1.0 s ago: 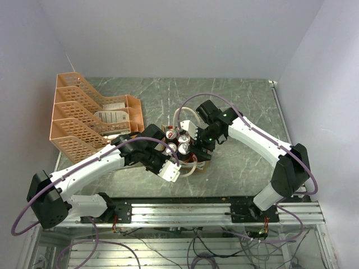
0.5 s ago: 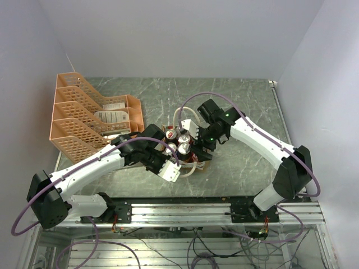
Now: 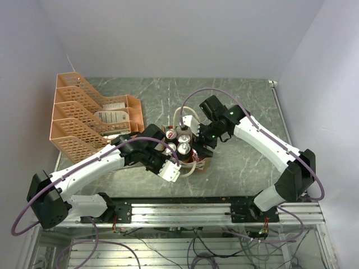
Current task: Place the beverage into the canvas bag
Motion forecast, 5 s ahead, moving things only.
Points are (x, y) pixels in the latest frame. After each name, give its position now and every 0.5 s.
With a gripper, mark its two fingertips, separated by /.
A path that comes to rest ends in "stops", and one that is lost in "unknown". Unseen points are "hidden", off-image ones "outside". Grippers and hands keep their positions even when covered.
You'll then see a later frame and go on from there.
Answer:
robot's left gripper: (169, 171)/(169, 171) (169, 171)/(169, 171) (169, 171)/(169, 171) (169, 171)/(169, 171) (169, 171)/(169, 171) (171, 168)/(171, 168) (169, 148)/(165, 167) (132, 106)/(147, 122) (96, 102)/(119, 107) (89, 104)/(112, 106) (90, 105)/(114, 109)
robot's right gripper: (199, 157)/(201, 144) (198, 150)/(200, 141) (198, 154)/(200, 147) (198, 156)/(201, 143) (197, 155)/(200, 142) (205, 143)/(209, 129) (227, 129)/(240, 116) (246, 117)/(268, 111) (254, 112)/(277, 110) (260, 117)/(284, 116) (264, 119)/(289, 117)

